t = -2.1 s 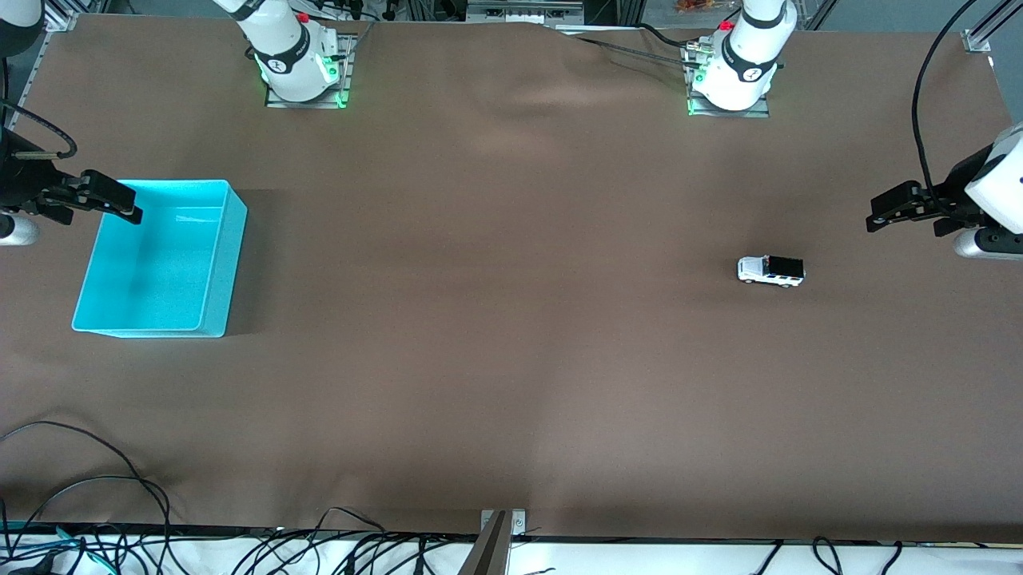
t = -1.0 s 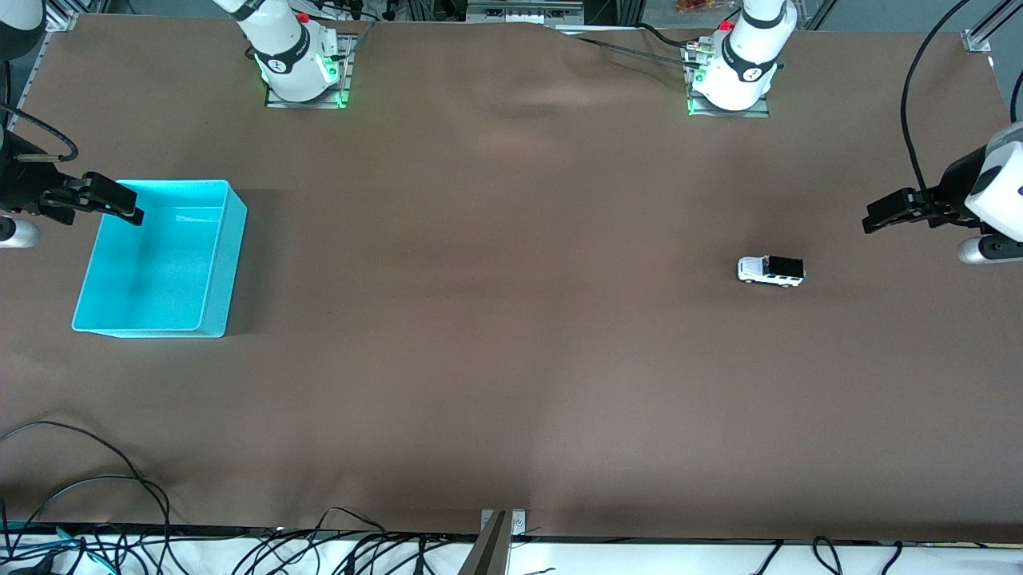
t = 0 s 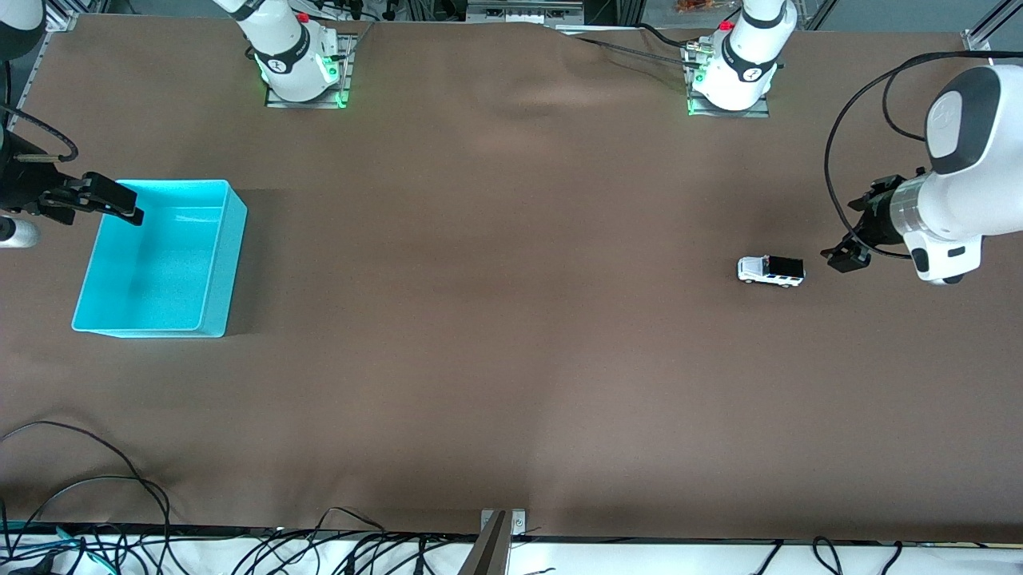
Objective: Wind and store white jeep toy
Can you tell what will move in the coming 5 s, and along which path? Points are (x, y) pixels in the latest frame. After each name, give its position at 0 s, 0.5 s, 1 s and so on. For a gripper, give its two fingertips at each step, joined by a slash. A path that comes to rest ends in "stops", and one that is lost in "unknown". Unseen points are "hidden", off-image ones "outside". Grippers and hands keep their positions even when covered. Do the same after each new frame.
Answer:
white jeep toy: (770, 272) (770, 272) (770, 272) (771, 272) (772, 273) (766, 276) (754, 275) (742, 273) (760, 275) (786, 277) (794, 277)
robot's left gripper: (825, 254)/(850, 209) (814, 276)/(816, 230) (799, 283)/(794, 242) (784, 290)/(780, 251) (779, 283)/(776, 263) (776, 286)/(774, 266) (746, 283)/(743, 262) (743, 282)/(741, 262) (769, 284)/(766, 263) (795, 286)/(792, 265) (820, 287)/(817, 267)

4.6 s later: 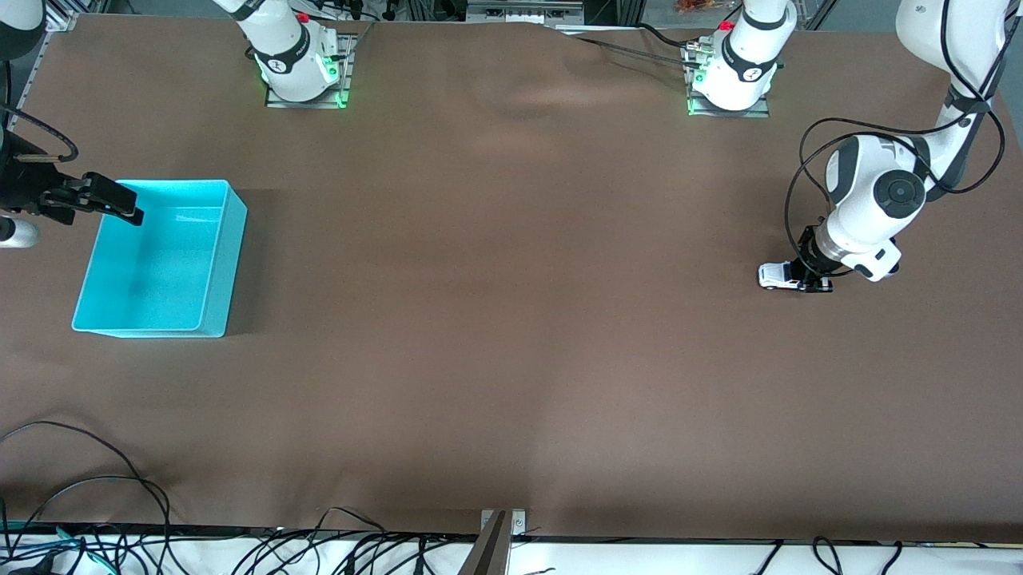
white jeep toy: (791, 278) (795, 277) (799, 276) (745, 273) (688, 269) (622, 264) (548, 260) (491, 257) (445, 255) (430, 254) (428, 254)
robot's left gripper: (800, 286)/(797, 266) (824, 288)/(821, 267) (848, 301)/(840, 266) (897, 309)/(895, 265) (939, 303)/(956, 257) (957, 295)/(998, 259) (951, 275)/(1012, 259) (933, 269)/(998, 264) (928, 265)/(992, 261) stops

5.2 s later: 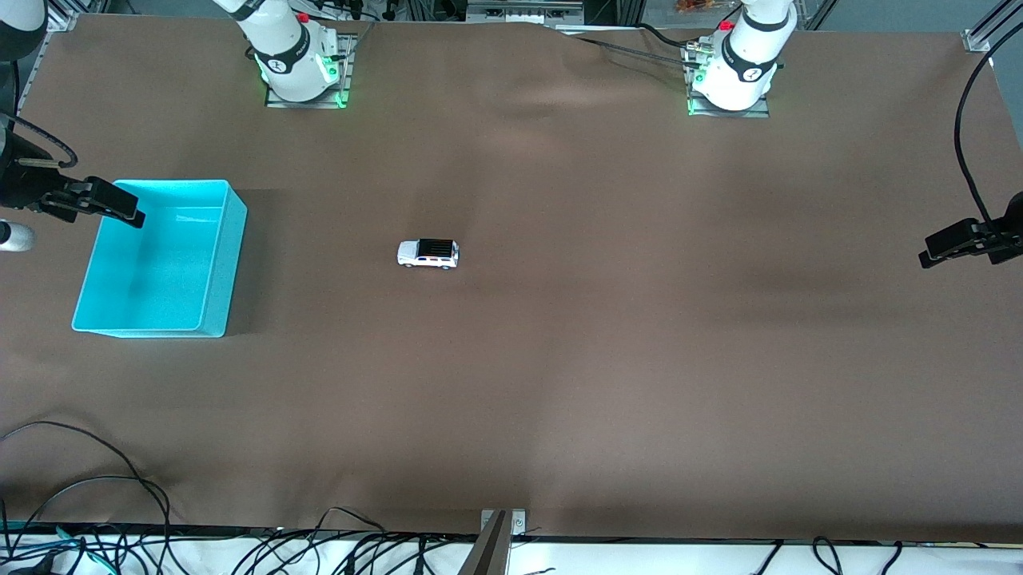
robot's right gripper: (77, 216)/(139, 222) (81, 216)/(142, 221) (152, 235)/(208, 243) (229, 249)/(276, 267) (270, 244)/(310, 270) (295, 237)/(326, 272) (344, 242)/(367, 282) (401, 246)/(414, 288) (416, 236)/(424, 276) (427, 224)/(432, 262) (427, 221)/(430, 259)

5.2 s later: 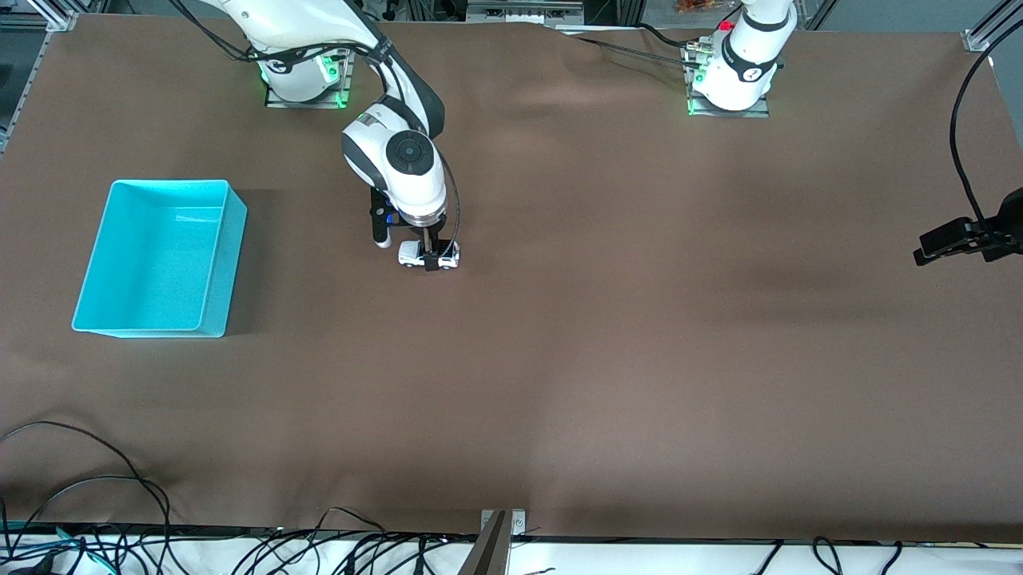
white jeep toy: (428, 254) (427, 253) (426, 252) (420, 254) (392, 272) (364, 290) (332, 299) (295, 290) (250, 272) (205, 254) (160, 236)
robot's right gripper: (429, 224)/(432, 261) (430, 228)/(432, 265) (431, 230)/(433, 267) (430, 244)/(430, 264) (424, 256)/(424, 277) (383, 276)/(384, 300) (335, 287)/(336, 313) (304, 280)/(309, 306) (221, 244)/(236, 266) (168, 229)/(186, 243) (153, 226)/(171, 239)

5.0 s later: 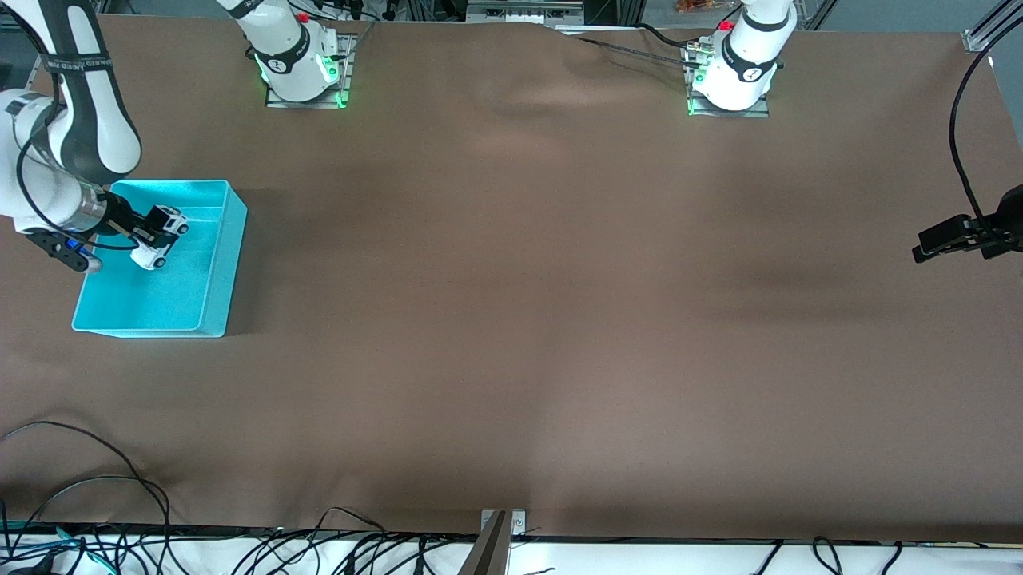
robot's right gripper: (153, 226)/(171, 239) (170, 238)/(188, 250) (166, 232)/(185, 243) (165, 230)/(184, 241) (162, 227)/(187, 242) (152, 215)/(188, 235) (137, 206)/(178, 226) (130, 203)/(174, 224) (134, 206)/(181, 224) (133, 194)/(188, 207) (114, 181)/(174, 189)

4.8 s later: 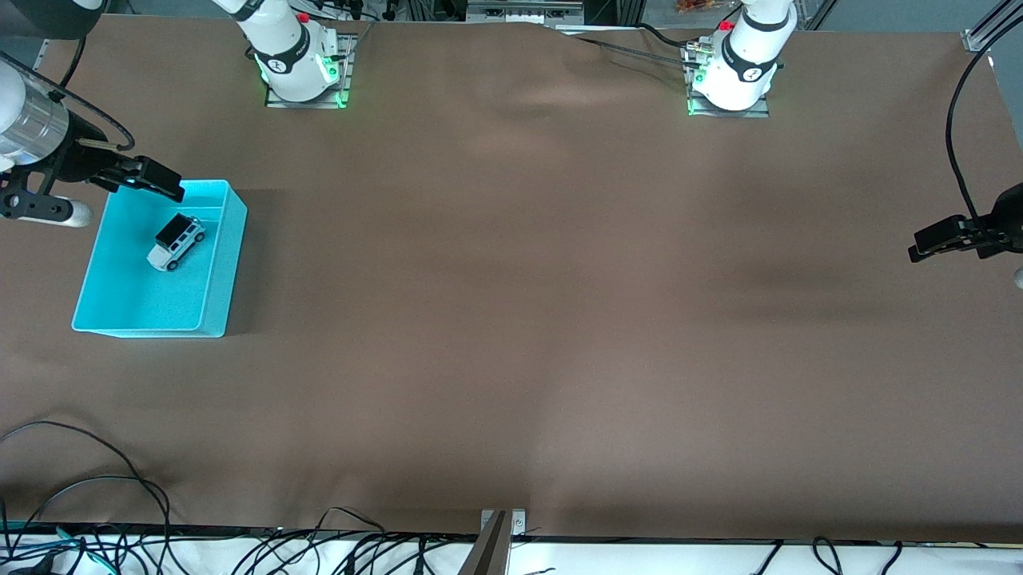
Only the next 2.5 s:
robot's right gripper: (119, 187)/(177, 196) (110, 174)/(171, 181) (105, 171)/(166, 177) stops

